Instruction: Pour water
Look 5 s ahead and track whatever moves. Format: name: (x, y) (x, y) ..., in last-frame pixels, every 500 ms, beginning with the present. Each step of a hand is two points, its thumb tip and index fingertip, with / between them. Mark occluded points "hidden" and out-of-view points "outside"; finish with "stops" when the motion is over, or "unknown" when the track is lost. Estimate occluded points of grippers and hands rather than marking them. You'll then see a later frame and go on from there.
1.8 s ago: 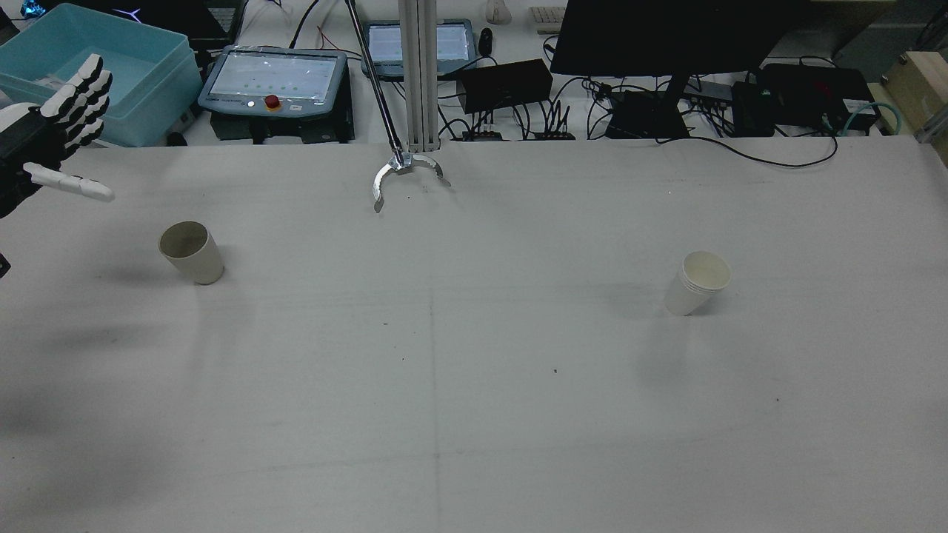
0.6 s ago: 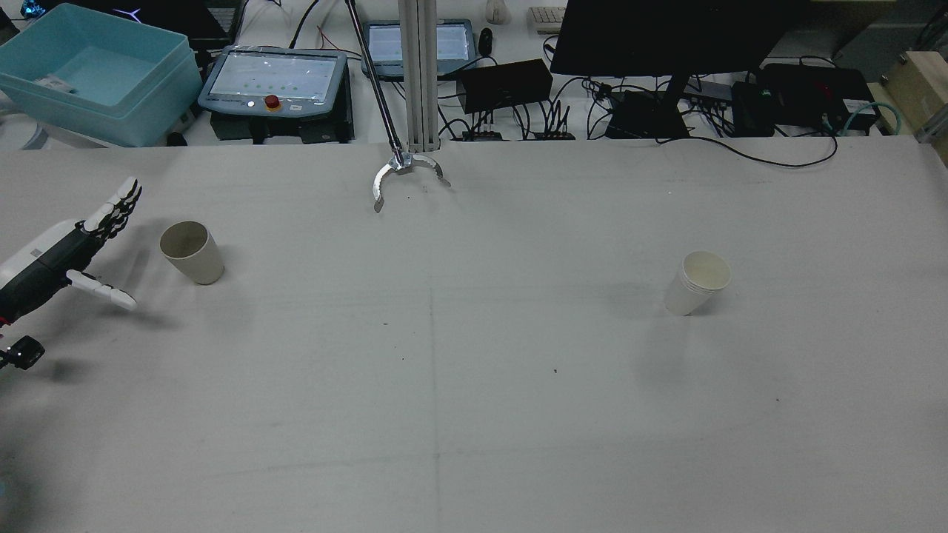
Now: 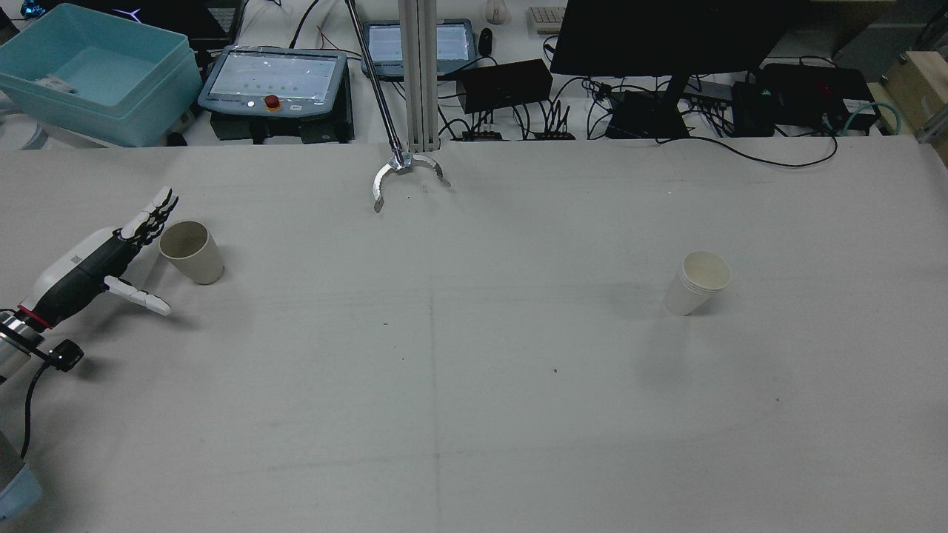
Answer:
beige paper cup: (193, 253) (193, 253) (194, 253) (195, 252) (195, 252) (194, 253) (188, 255) (178, 253) (165, 235) (152, 200) (152, 181)
left robot hand: (169, 311)/(172, 188) (188, 300)/(188, 185) (203, 292)/(201, 182) (207, 290)/(207, 184) (210, 289)/(212, 187) (211, 291)/(211, 189) (213, 287)/(208, 189) (210, 279)/(207, 194) (198, 258)/(199, 184) (187, 225)/(192, 156) (190, 207)/(200, 138)

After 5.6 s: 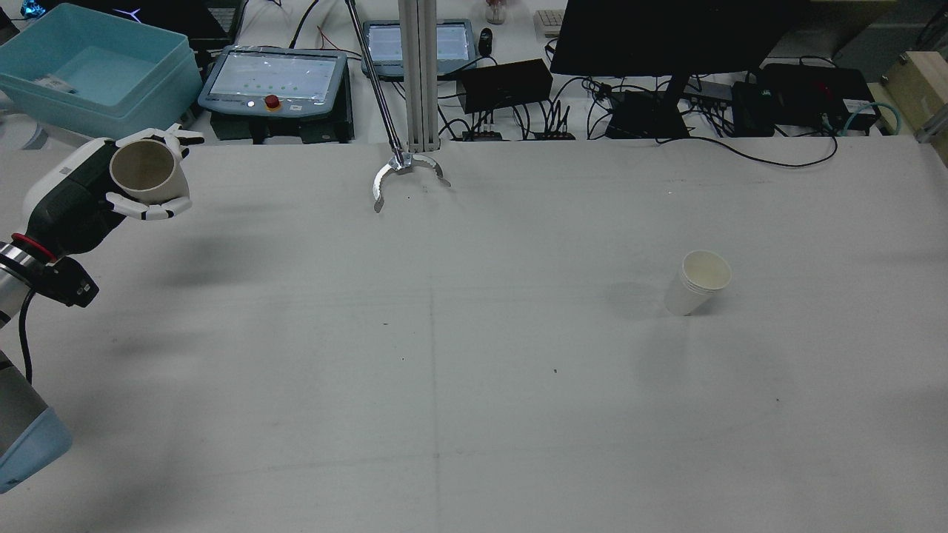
beige paper cup: (150, 176) (148, 177) (147, 178) (149, 179) (148, 176) (141, 168) (133, 160) (128, 155) (123, 151) stops
left robot hand: (190, 203)/(204, 139) (185, 200)/(204, 139) (182, 197)/(204, 139) (184, 197)/(206, 139) (182, 194)/(205, 135) (175, 187)/(199, 127) (167, 179)/(192, 119) (162, 174)/(188, 115) (158, 170)/(184, 110) stops
right robot hand: outside outside outside outside outside outside (877, 168)/(869, 94) (836, 192)/(826, 117) (813, 209)/(808, 127) (782, 237)/(785, 143) (751, 264)/(762, 159)

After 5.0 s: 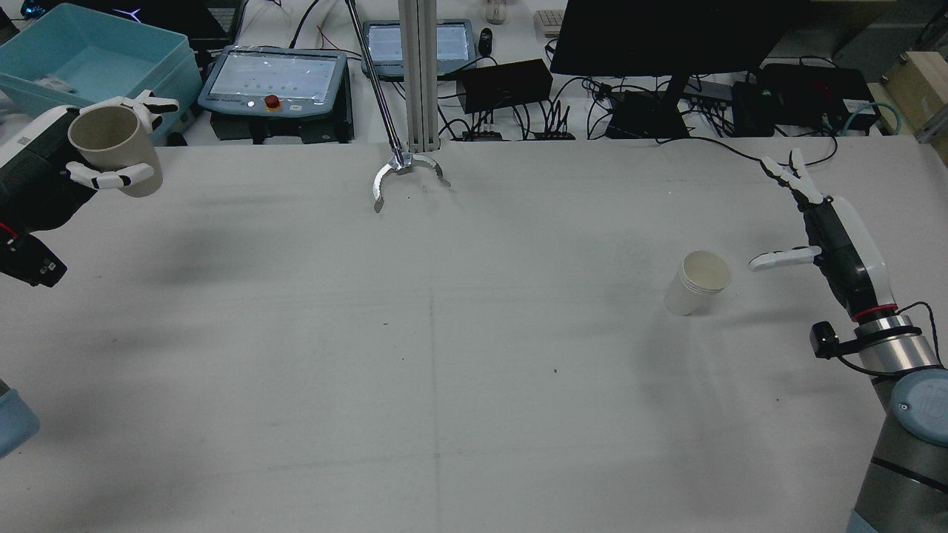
beige paper cup: (116, 150) (109, 153) (102, 155) (96, 161) (90, 164) (85, 170) (84, 169) (84, 170) (81, 173) stops
left robot hand: (153, 170)/(178, 107) (146, 172)/(173, 109) (139, 175)/(167, 111) (133, 180)/(161, 114) (128, 184)/(154, 118) (121, 188)/(150, 124) (121, 188)/(150, 123) (121, 189)/(149, 124) (118, 191)/(146, 126) stops
right robot hand: (749, 265)/(761, 160) (739, 283)/(750, 186) (729, 300)/(739, 213) (716, 293)/(727, 208) (711, 287)/(719, 206) (711, 290)/(718, 210) (702, 304)/(709, 224) (691, 305)/(698, 230) (681, 305)/(686, 243) (670, 305)/(673, 256) (666, 296)/(678, 255)

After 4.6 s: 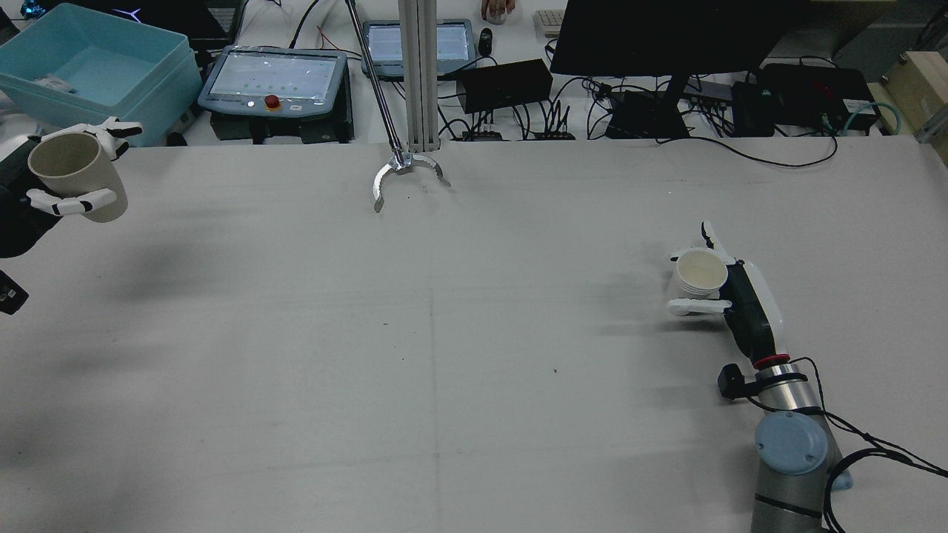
beige paper cup: (78, 176) (78, 176) (80, 176) (144, 164) (279, 170) (370, 201) (460, 233) (523, 255) (524, 257) (515, 238) (343, 168)
white paper cup stack: (696, 281) (698, 282) (706, 274) (728, 225) (753, 176) (733, 143) (711, 110) (673, 104) (595, 160) (624, 117) (753, 106)
left robot hand: (114, 194)/(142, 129) (115, 195)/(143, 130) (117, 194)/(145, 130) (179, 185)/(211, 125) (310, 194)/(342, 137) (395, 230)/(428, 171) (480, 266)/(512, 206) (540, 292)/(571, 229) (543, 294)/(574, 228) (533, 274)/(565, 210) (367, 195)/(394, 135)
right robot hand: (668, 305)/(671, 258) (666, 294)/(680, 254) (677, 273)/(689, 243) (697, 225)/(710, 193) (721, 176)/(736, 140) (703, 164)/(708, 112) (684, 153)/(679, 83) (652, 160)/(638, 75) (590, 209)/(568, 112) (615, 168)/(592, 75) (720, 127)/(723, 73)

